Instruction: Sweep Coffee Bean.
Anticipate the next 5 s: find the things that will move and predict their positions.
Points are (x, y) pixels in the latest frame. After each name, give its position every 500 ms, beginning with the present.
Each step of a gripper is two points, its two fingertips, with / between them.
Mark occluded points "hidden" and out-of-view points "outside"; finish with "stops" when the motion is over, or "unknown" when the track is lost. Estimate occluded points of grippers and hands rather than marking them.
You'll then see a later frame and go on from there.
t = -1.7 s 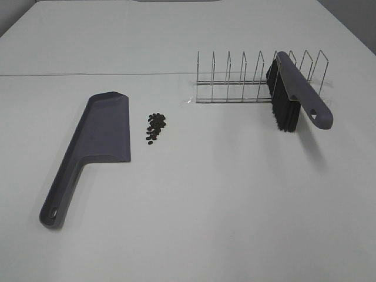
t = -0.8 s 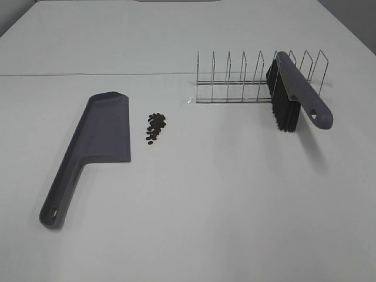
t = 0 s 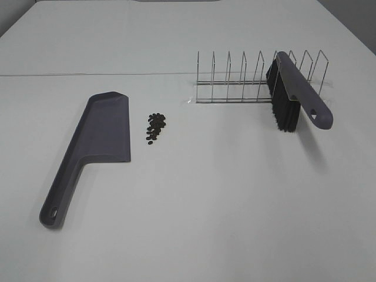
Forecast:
left gripper: outside outside outside outside outside outside outside (1, 122)/(32, 120) (16, 174)/(64, 173) (38, 183)/(83, 184) (55, 181)/(83, 183)

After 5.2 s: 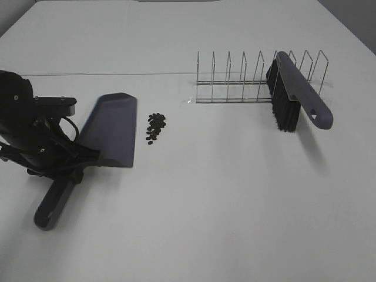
dark gray dustpan: (95, 150) (88, 148) (82, 122) (80, 110) stops
gray brush with black bristles: (295, 95) (295, 95) (295, 95) (295, 95) (295, 95) (295, 95) (295, 95) (294, 95) (300, 84) (315, 57) (325, 42)
left gripper: (60, 180)/(78, 183) (54, 176)/(73, 179) (49, 154)/(67, 157) (46, 145)/(65, 147) stops
right gripper: outside outside outside outside (367, 49)/(375, 54) (329, 42)/(355, 47) (307, 57)/(335, 60) (291, 78)/(315, 78) (286, 81)/(309, 78) (298, 55)/(323, 52) (305, 42)/(333, 38)

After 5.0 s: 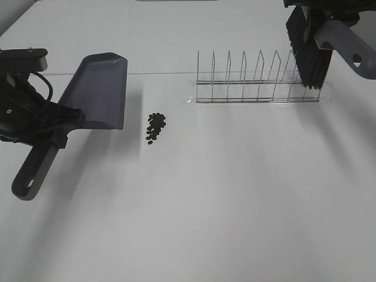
dark gray dustpan: (79, 112) (80, 152) (87, 156) (88, 156) (88, 156) (88, 156) (88, 156) (88, 156) (88, 153) (88, 143) (89, 133)
gray brush with black bristles: (325, 42) (283, 82) (256, 115) (226, 126) (194, 137) (154, 139) (150, 116) (197, 65) (239, 57) (277, 81) (315, 105)
pile of coffee beans: (155, 127) (155, 127) (155, 127) (155, 127) (152, 127) (124, 132) (96, 144) (97, 143) (97, 141) (97, 131) (97, 121)
left gripper: (45, 146)/(63, 149) (45, 178)/(62, 182) (52, 186)/(69, 190) (53, 186)/(70, 190) (53, 186)/(71, 190) (53, 186)/(71, 190) (53, 186)/(71, 190) (53, 186)/(72, 190) (54, 184)/(72, 187) (55, 174)/(73, 177) (55, 165)/(74, 168)
right gripper: (305, 42)/(333, 38) (259, 82)/(284, 77) (232, 117)/(256, 112) (204, 127)/(226, 121) (173, 136)/(195, 130) (134, 137)/(157, 131) (130, 112)/(153, 107) (173, 62)/(198, 58) (216, 52)/(241, 48) (255, 77)/(280, 73) (293, 102)/(319, 98)

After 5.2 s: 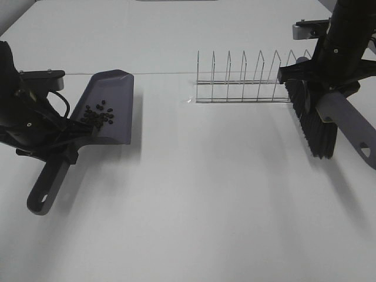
dark gray dustpan: (89, 129) (89, 130) (89, 130) (89, 130) (89, 130) (89, 130) (89, 130) (89, 130) (95, 129) (111, 140) (122, 155)
gray brush with black bristles: (330, 115) (322, 111) (315, 107) (309, 100) (305, 97) (302, 92) (299, 92) (298, 95) stops
pile of coffee beans: (97, 117) (97, 117) (98, 117) (98, 118) (99, 118) (99, 118) (99, 118) (99, 118) (104, 116) (118, 128) (130, 144)
left gripper: (56, 161)/(74, 164) (56, 161)/(74, 164) (56, 161)/(74, 164) (56, 162)/(74, 164) (56, 162)/(74, 164) (56, 162)/(74, 164) (56, 162)/(74, 164) (56, 162)/(74, 164) (62, 161)/(81, 163) (78, 172)/(96, 175) (85, 182)/(107, 185)
right gripper: (308, 112)/(335, 108) (302, 109)/(327, 105) (296, 105)/(320, 102) (292, 98)/(315, 95) (288, 96)/(310, 93) (285, 90)/(307, 88) (283, 87)/(309, 85) (279, 80)/(318, 79) (284, 56)/(329, 54) (303, 73)/(350, 71) (326, 109)/(373, 109)

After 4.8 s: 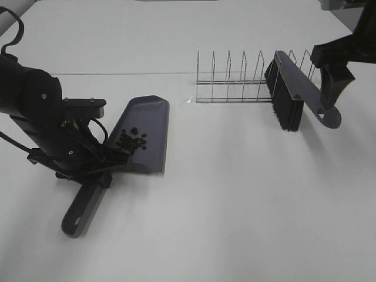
left gripper: (90, 185)/(107, 188) (79, 177)/(107, 180) (72, 173)/(107, 175) outside outside outside outside outside outside outside outside

